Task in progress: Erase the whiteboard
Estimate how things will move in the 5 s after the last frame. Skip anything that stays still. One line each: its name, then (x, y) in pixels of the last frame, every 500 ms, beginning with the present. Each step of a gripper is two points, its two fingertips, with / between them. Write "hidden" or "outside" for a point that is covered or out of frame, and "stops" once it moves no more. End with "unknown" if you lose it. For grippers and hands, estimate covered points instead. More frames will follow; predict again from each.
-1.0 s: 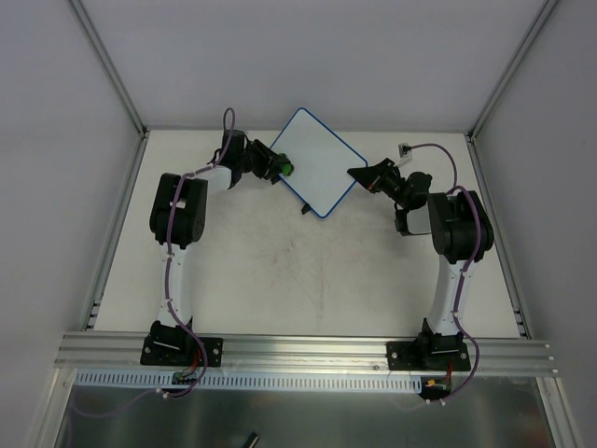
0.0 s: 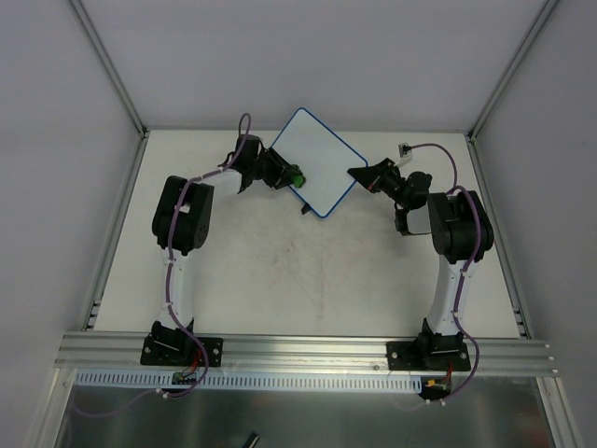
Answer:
blue-framed whiteboard: (314, 162) (314, 162) (314, 162) (314, 162) (313, 162) (306, 166) (299, 171) stops
green eraser: (296, 177) (283, 168) (292, 174) (311, 184) (324, 189) (304, 194) (267, 225) (252, 259) stops
robot's left gripper: (295, 179)/(299, 173) (279, 168)/(283, 162) (289, 176)/(294, 170) (314, 187)/(320, 183) (334, 187)/(341, 187) (302, 205)/(310, 204) (260, 236)/(268, 236) (248, 256)/(257, 255) (249, 258)/(258, 257) (249, 258)/(258, 258) (236, 256)/(263, 255)
robot's right gripper: (349, 170)/(349, 170) (348, 170)/(348, 170) (348, 170)/(348, 170) (349, 169)/(349, 169) (349, 169)/(349, 169) (341, 173)/(341, 173) stops

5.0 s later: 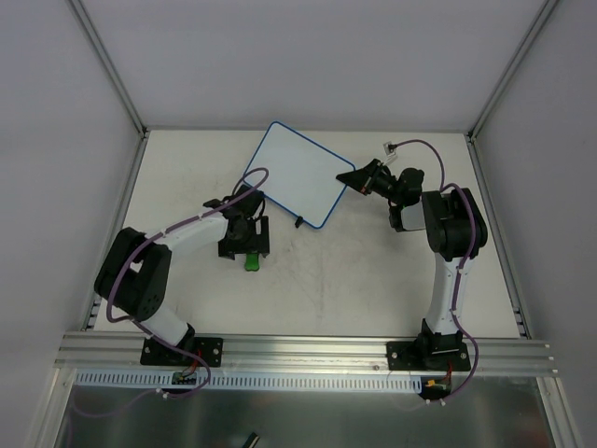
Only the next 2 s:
robot's left gripper: (236, 256)/(263, 255) (220, 247)/(253, 244) (204, 239)/(238, 232) (199, 241)/(233, 235) (193, 240)/(226, 232)
robot's right gripper: (338, 176)/(338, 176) (338, 176)/(338, 176) (333, 181)/(334, 182) (344, 184)/(349, 190) (379, 175)/(385, 179)

